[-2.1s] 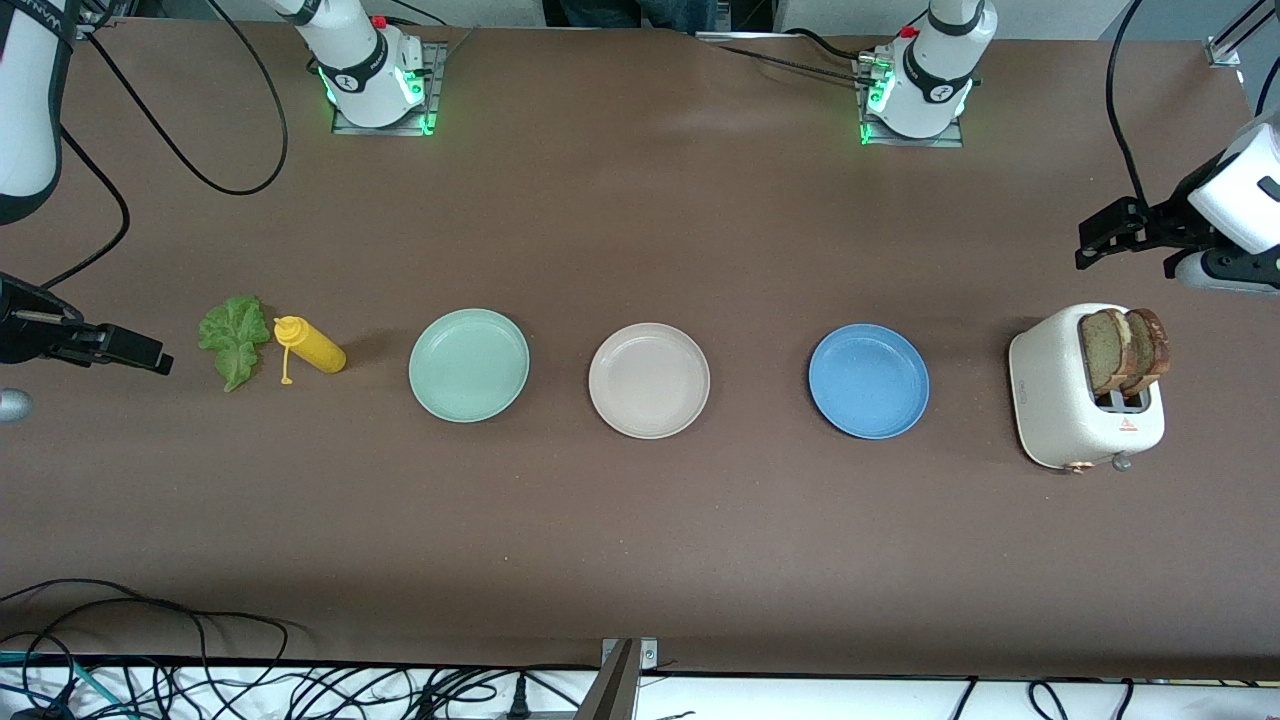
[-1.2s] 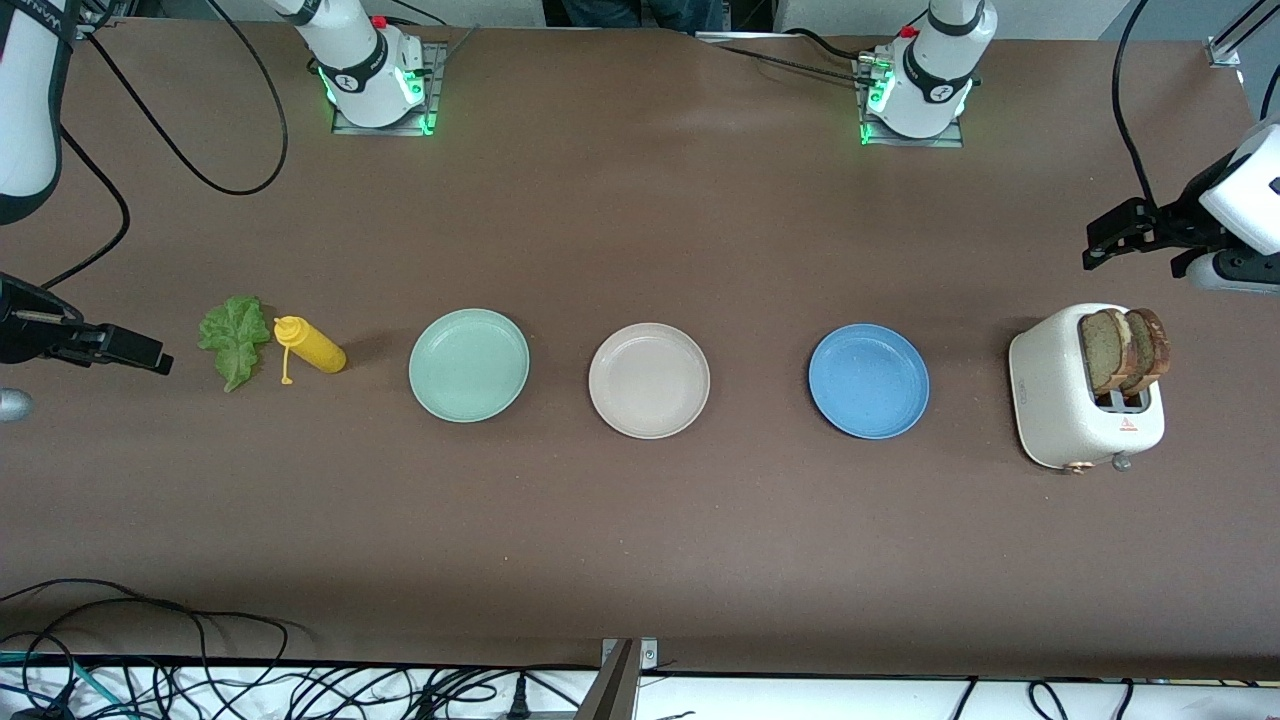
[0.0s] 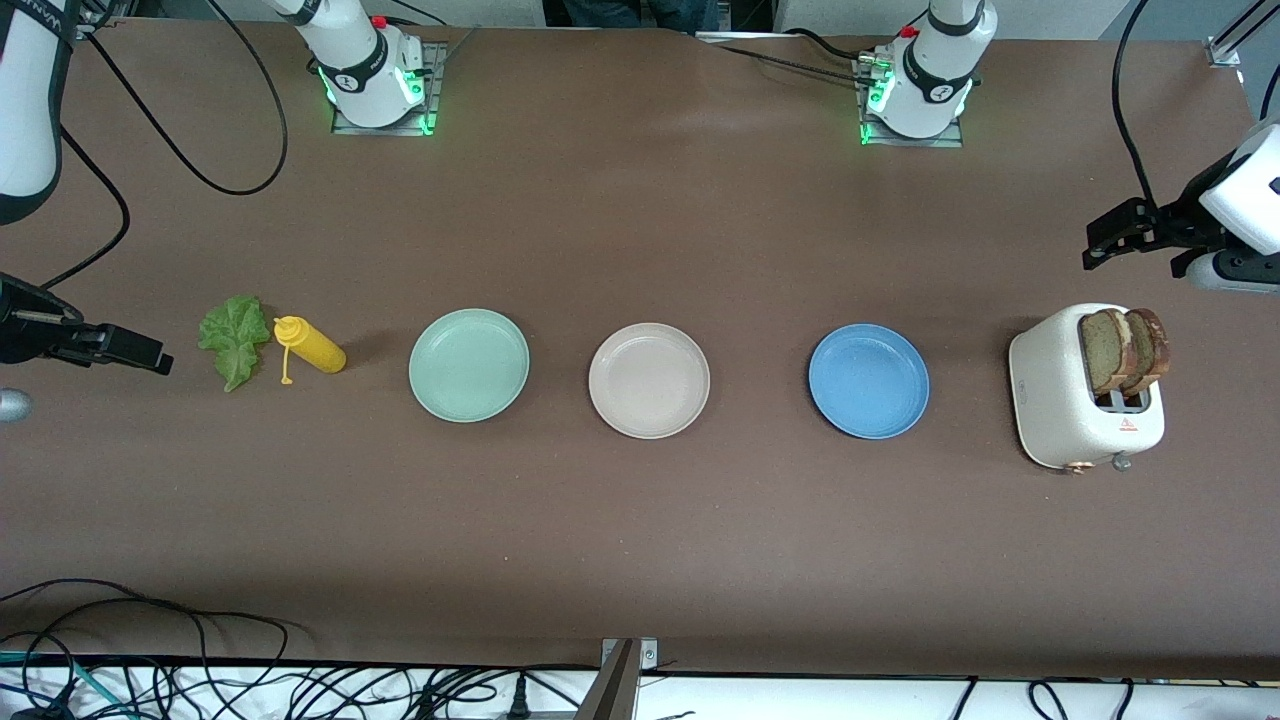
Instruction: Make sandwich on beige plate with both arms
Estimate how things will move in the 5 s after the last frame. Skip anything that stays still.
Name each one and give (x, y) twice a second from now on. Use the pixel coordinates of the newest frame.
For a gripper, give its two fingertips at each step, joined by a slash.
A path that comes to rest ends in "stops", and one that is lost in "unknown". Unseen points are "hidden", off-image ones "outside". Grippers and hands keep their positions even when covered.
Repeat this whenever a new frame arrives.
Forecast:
robot's left gripper: (1088, 261)/(1170, 268) (1088, 261)/(1170, 268) (1088, 261)/(1170, 268) (1087, 261)/(1168, 268) (1086, 261)/(1168, 268) (1086, 261)/(1168, 268) (1086, 261)/(1168, 268) (1084, 267)/(1166, 274) (1114, 335)/(1194, 336) (1076, 356)/(1145, 357) (1083, 351)/(1151, 350)

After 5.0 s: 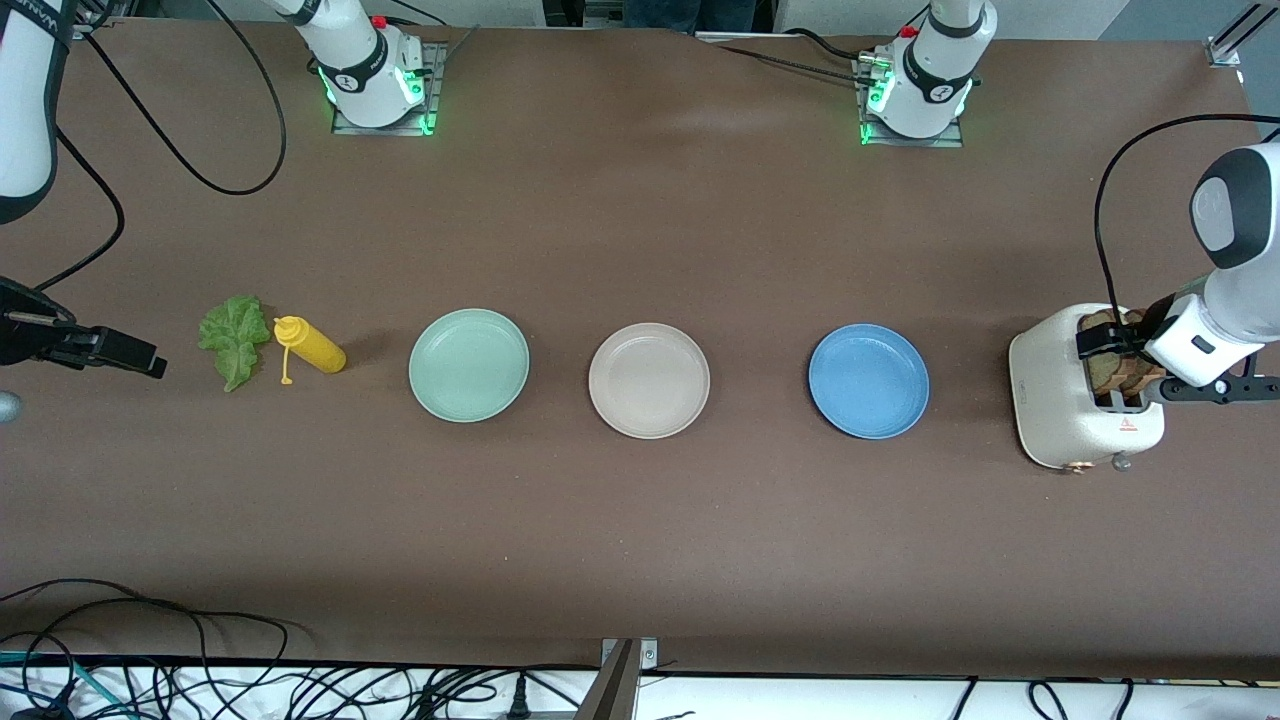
bread slice: (1102, 352) (1102, 352) (1102, 352) (1105, 348) (1105, 342) (1062, 342) (913, 330) (759, 318) (671, 347) (655, 371) (654, 377)
robot's left gripper: (1083, 351)/(1151, 350) (1068, 347)/(1129, 346) (1094, 346)/(1109, 345) (1108, 343)/(1116, 342) (1131, 327)/(1137, 327) (1079, 318)/(1087, 319) (914, 298)/(920, 301) (769, 309)/(773, 311) (691, 348)/(693, 349) (683, 372)/(685, 374) (668, 378)/(676, 386)

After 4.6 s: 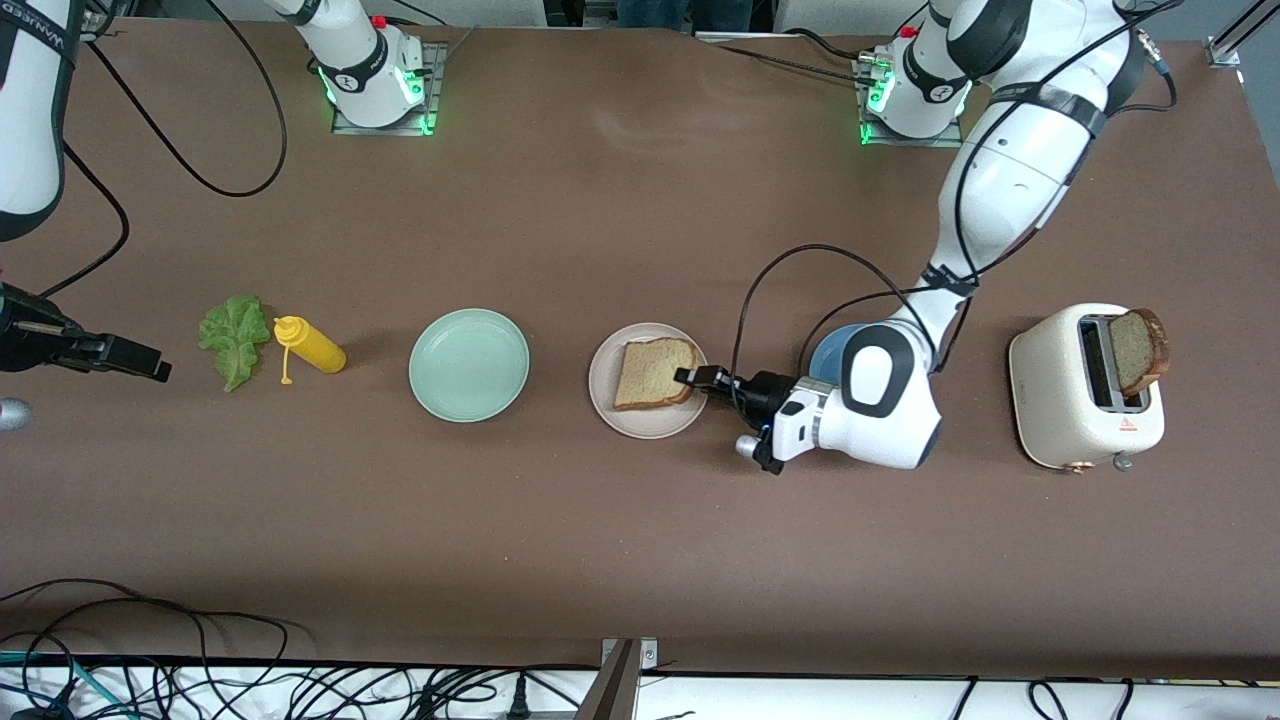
green lettuce leaf: (234, 338) (234, 338) (234, 338) (234, 338) (234, 338) (234, 338) (236, 336) (231, 335) (224, 334) (211, 331) (285, 323)
robot's left gripper: (678, 374)/(680, 375) (668, 379)/(679, 389) (686, 381)/(711, 409) (716, 382)/(754, 413) (766, 379)/(817, 412) (864, 371)/(929, 401) (941, 356)/(1012, 380) (989, 325)/(1066, 348) (996, 316)/(1076, 338) stops
robot's right gripper: (90, 364)/(161, 373) (89, 365)/(160, 374) (68, 370)/(135, 385) (126, 373)/(185, 390) (185, 343)/(237, 360) (205, 324)/(253, 342) (218, 320)/(261, 336) (239, 326)/(248, 329) (230, 334)/(233, 335) (197, 338)/(200, 339) (270, 324)/(273, 326)

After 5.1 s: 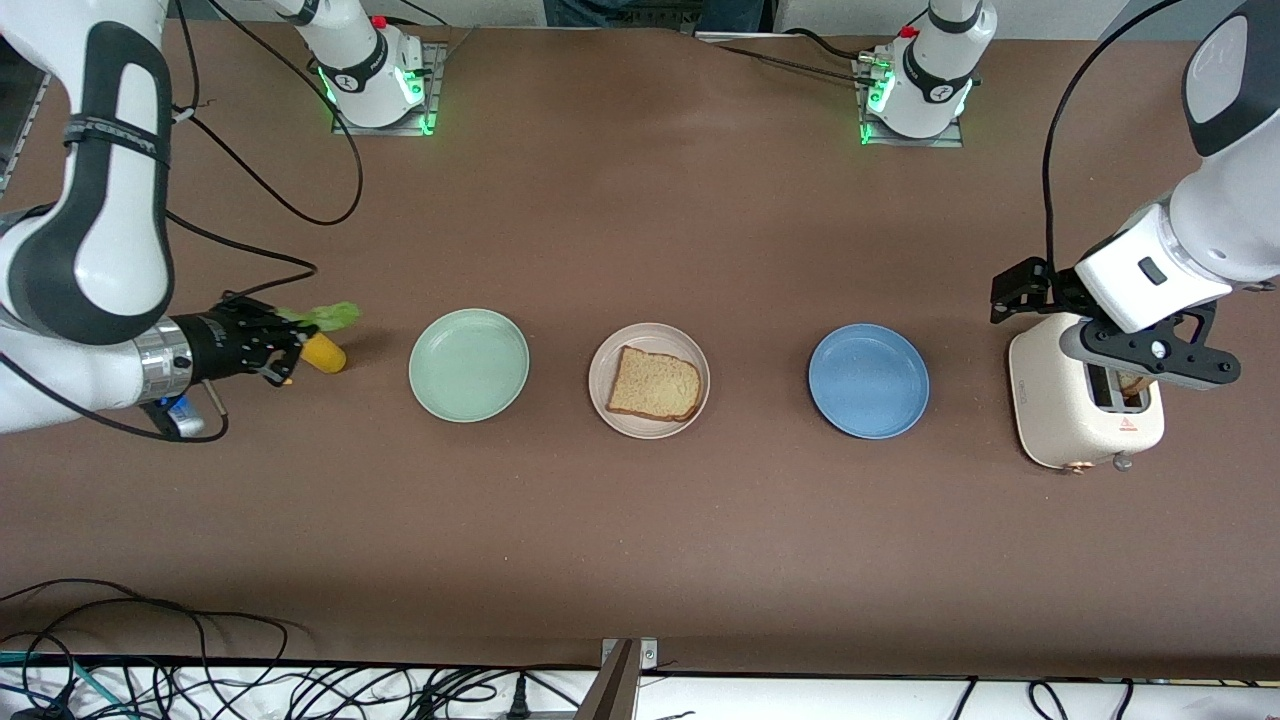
green lettuce leaf: (318, 320) (438, 327) (519, 348) (599, 369) (655, 384) (660, 385) (665, 386) (663, 389) stops
robot's left gripper: (997, 314)/(1077, 335) (999, 313)/(1078, 333) (1008, 315)/(1088, 334) (1009, 315)/(1089, 334) (1009, 315)/(1089, 334) (1011, 315)/(1090, 334) (1012, 316)/(1091, 334) (1012, 316)/(1091, 334) (1012, 316)/(1091, 334) (1016, 310)/(1096, 327) (1027, 310)/(1106, 326)
robot's right gripper: (307, 325)/(309, 328) (434, 339)/(435, 343) (564, 376)/(564, 380) (620, 380)/(620, 383) (647, 395)/(648, 398) (649, 394)/(649, 397) (660, 394)/(660, 396) (657, 381)/(655, 413) (616, 387)/(619, 442) (487, 392)/(513, 443) (296, 413)/(355, 436)

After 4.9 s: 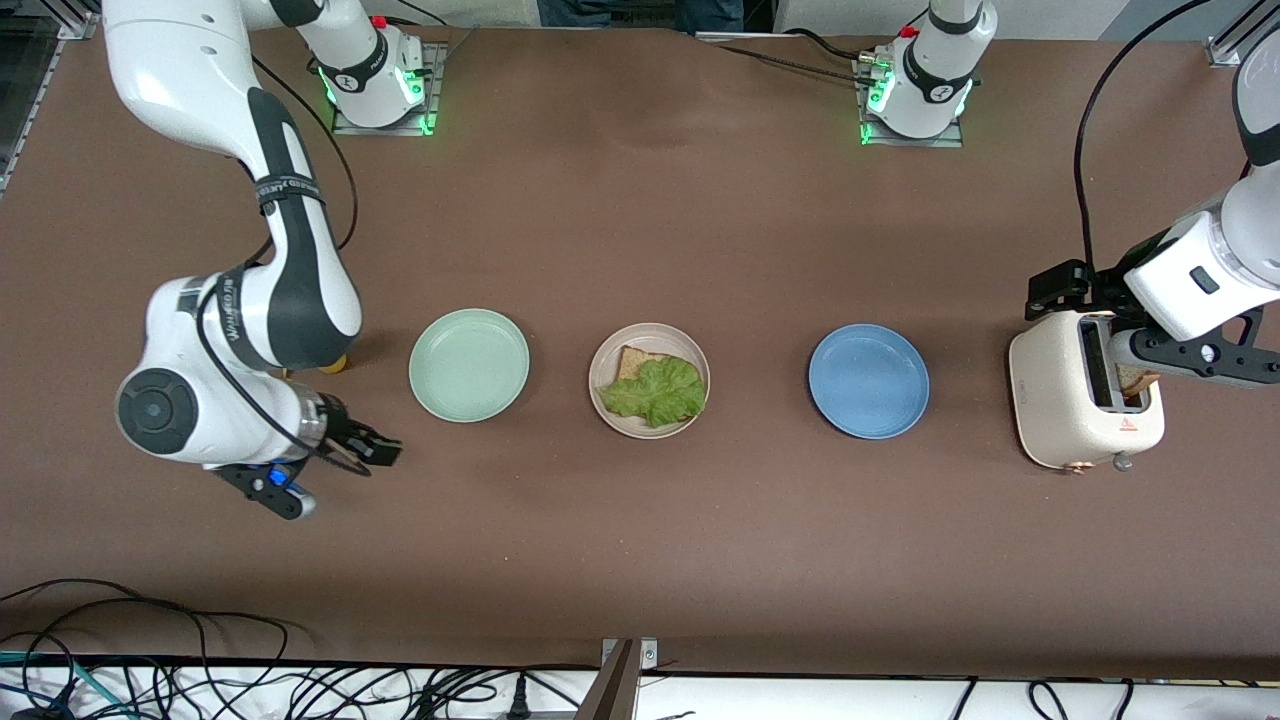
yellow mustard bottle: (310, 344) (310, 344) (310, 344) (310, 344) (310, 344) (310, 344) (310, 344) (310, 344) (310, 349) (313, 378) (348, 419)
robot's right gripper: (344, 412)/(394, 445) (216, 424)/(283, 430) (190, 428)/(254, 422) (177, 427)/(222, 392) (202, 397)/(224, 345) (255, 388)/(267, 335) (276, 375)/(286, 323) (286, 374)/(297, 324) (317, 385)/(327, 336) (326, 396)/(331, 375) (358, 434)/(360, 418)

